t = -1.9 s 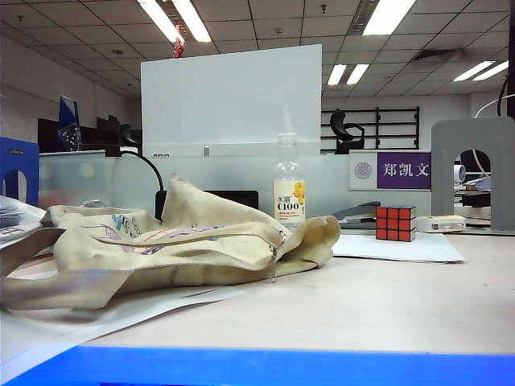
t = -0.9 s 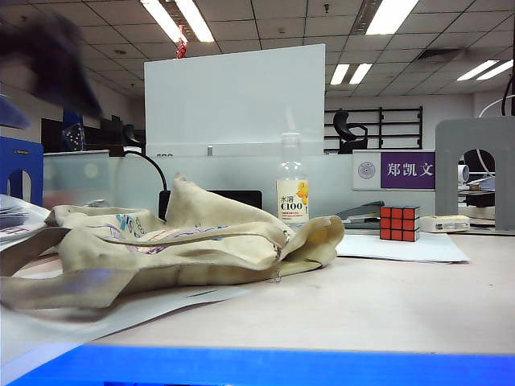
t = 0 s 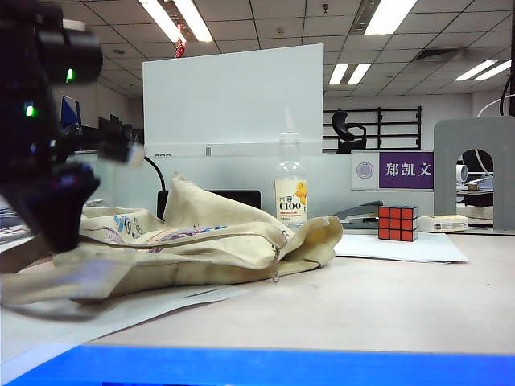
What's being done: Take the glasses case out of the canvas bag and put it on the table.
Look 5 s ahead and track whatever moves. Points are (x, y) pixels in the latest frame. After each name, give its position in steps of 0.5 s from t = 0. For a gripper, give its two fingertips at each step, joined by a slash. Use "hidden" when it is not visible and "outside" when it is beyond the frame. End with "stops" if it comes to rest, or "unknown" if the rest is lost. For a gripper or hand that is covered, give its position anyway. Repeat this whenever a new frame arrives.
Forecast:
beige canvas bag: (183, 241) (186, 240) (191, 226) (188, 202) (195, 186) (197, 186) (189, 182) (175, 185) (142, 183) (114, 180) (106, 172)
blue cartoon glasses case: hidden hidden hidden (240, 244) (241, 252) (241, 253) (242, 249) (233, 247) (190, 250) (153, 252) (140, 245)
robot's left gripper: (58, 249)/(81, 270) (49, 278)/(50, 279) (180, 104)/(182, 102) outside outside outside outside outside outside outside outside
robot's right gripper: outside outside (498, 8)/(498, 8) (330, 115)/(330, 115) (261, 146)/(279, 157) (213, 196)/(237, 203) (242, 216)/(262, 211) (218, 216)/(251, 203) (256, 235)/(285, 216) (161, 264)/(176, 257) (146, 231)/(178, 226)

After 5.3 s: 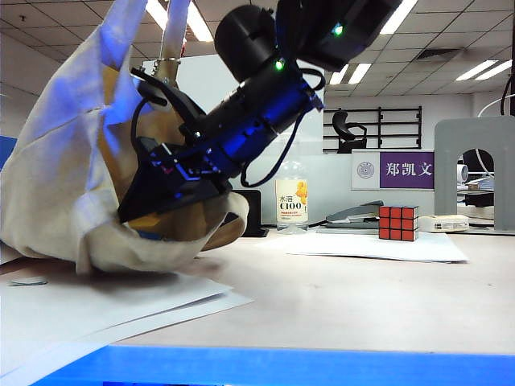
beige canvas bag: (101, 167) (91, 173) (83, 179) (74, 185) (68, 191) (79, 183) (70, 195) (64, 197) (86, 196) (93, 187) (91, 183)
blue cartoon glasses case: (132, 241) hidden hidden hidden hidden (109, 248) hidden (108, 255) (166, 206) (243, 150) (314, 171)
white paper sheets: (89, 312) (89, 313) (91, 314) (92, 314) (90, 323) (101, 336) (101, 336) (88, 334) stops
robot's right gripper: (117, 221)/(157, 214) (76, 257)/(119, 243) (68, 251)/(116, 235) (76, 262)/(126, 257) (76, 302)/(108, 294) (157, 202)/(184, 202) (86, 283)/(139, 268) (65, 300)/(107, 286) (176, 208)/(211, 203) (255, 142)/(288, 147) (344, 194)/(377, 191)

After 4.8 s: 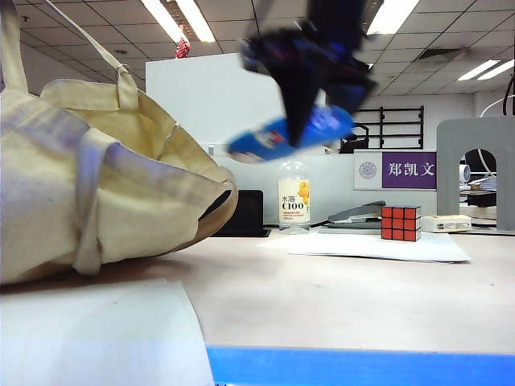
beige canvas bag: (90, 183) (92, 183) (96, 186) (94, 153) (110, 148) (138, 210) (161, 262) stops
blue cartoon glasses case: (290, 135) (338, 208) (339, 250) stops
robot's left gripper: (17, 1)/(21, 0) outside outside outside outside (133, 133)/(184, 120) (169, 110)/(188, 102) outside outside outside outside
robot's right gripper: (300, 148)/(332, 148) (356, 230)/(389, 225) (338, 258)/(387, 251) (322, 164)/(373, 164) outside outside outside outside outside outside outside

